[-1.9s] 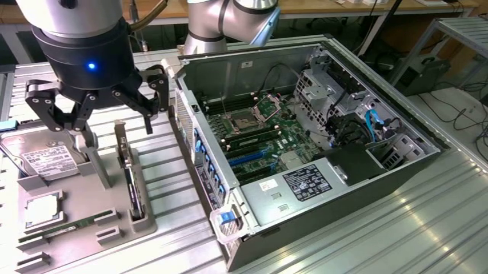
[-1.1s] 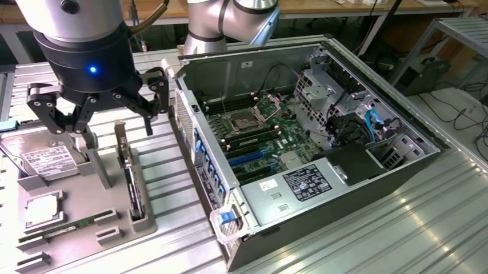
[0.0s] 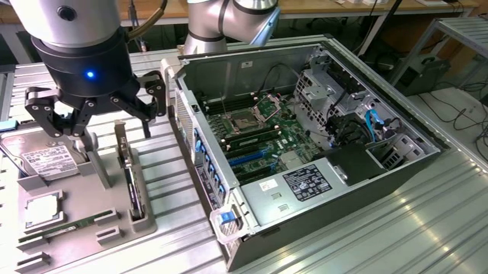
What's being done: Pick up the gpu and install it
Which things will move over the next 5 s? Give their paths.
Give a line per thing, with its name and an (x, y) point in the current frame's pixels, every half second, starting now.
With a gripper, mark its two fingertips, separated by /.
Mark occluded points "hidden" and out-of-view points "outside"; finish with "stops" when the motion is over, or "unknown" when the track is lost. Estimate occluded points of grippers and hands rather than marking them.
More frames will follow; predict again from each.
gripper: (145, 134)/(93, 146) (145, 135)/(93, 147) (145, 139)/(95, 151) (146, 142)/(97, 155) (146, 145)/(98, 158) (147, 147)/(98, 159) (147, 148)/(99, 161) (147, 149)/(100, 162) stops

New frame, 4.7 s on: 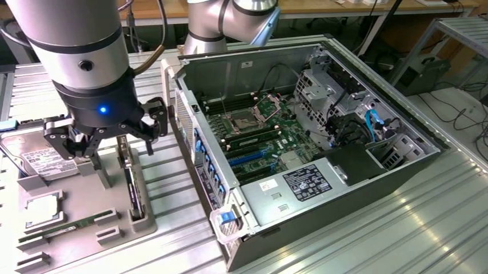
gripper: (148, 152)/(101, 165) (148, 153)/(101, 166) (149, 154)/(102, 167) (149, 157)/(103, 169) (149, 158)/(104, 171) (151, 167)/(109, 180) (152, 172)/(111, 184) (143, 183)/(125, 189) (139, 185)/(129, 188) stops

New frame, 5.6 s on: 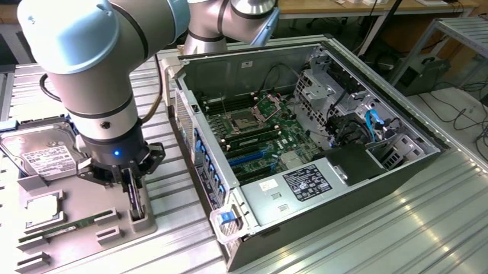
graphics card: (131, 181) (131, 180) (130, 178) (129, 176) (129, 175) (128, 173) (127, 170) (126, 168) (125, 166) (125, 164) (124, 161)
gripper: (139, 184)/(129, 187) (138, 182)/(128, 185) (137, 180)/(127, 183) (137, 179)/(126, 181) (136, 176)/(125, 179) (135, 174)/(125, 177) (135, 172)/(124, 175) (134, 170)/(123, 173) (133, 168)/(122, 171) (133, 166)/(121, 169) (132, 163)/(120, 166)

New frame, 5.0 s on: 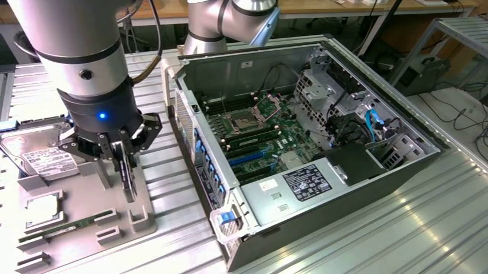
graphics card: (124, 161) (123, 158) (122, 156) (122, 154) (121, 151) (120, 149) (119, 146) (118, 143) (117, 140) (116, 136) (115, 132)
gripper: (132, 163)/(120, 166) (131, 161)/(119, 164) (130, 158)/(118, 161) (130, 156)/(118, 159) (129, 154)/(117, 157) (128, 151)/(116, 154) (127, 150)/(115, 153) (127, 147)/(114, 150) (125, 143)/(112, 146) (124, 139)/(111, 142) (122, 134)/(109, 137)

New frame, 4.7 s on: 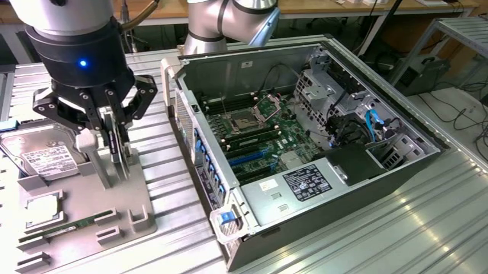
graphics card: (116, 135) (114, 129) (113, 125) (112, 121) (110, 116) (109, 112) (107, 108) (106, 105) (104, 102) (103, 98) (101, 96)
gripper: (123, 137)/(110, 140) (122, 132)/(108, 135) (120, 128)/(106, 131) (119, 124)/(105, 127) (118, 120)/(103, 123) (116, 116)/(102, 118) (115, 111)/(100, 113) (113, 106)/(98, 108) (112, 102)/(96, 105) (111, 99)/(95, 101) (111, 98)/(95, 101)

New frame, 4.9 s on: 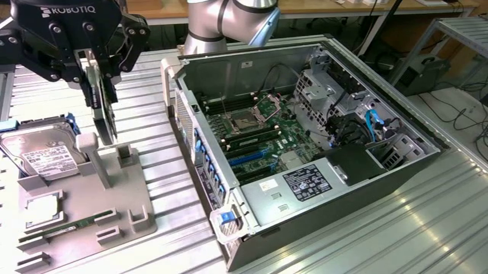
graphics card: (101, 96) (101, 96) (104, 95) (109, 94) (114, 93) (120, 92) (126, 91) (132, 90) (139, 89) (145, 88) (151, 87)
gripper: (111, 98)/(95, 101) (111, 98)/(95, 101) (114, 98)/(98, 100) (118, 97)/(103, 100) (123, 96)/(107, 99) (130, 95)/(115, 98) (135, 94)/(120, 97) (141, 93)/(127, 96) (147, 92)/(133, 95) (153, 92)/(139, 94) (159, 90)/(145, 93)

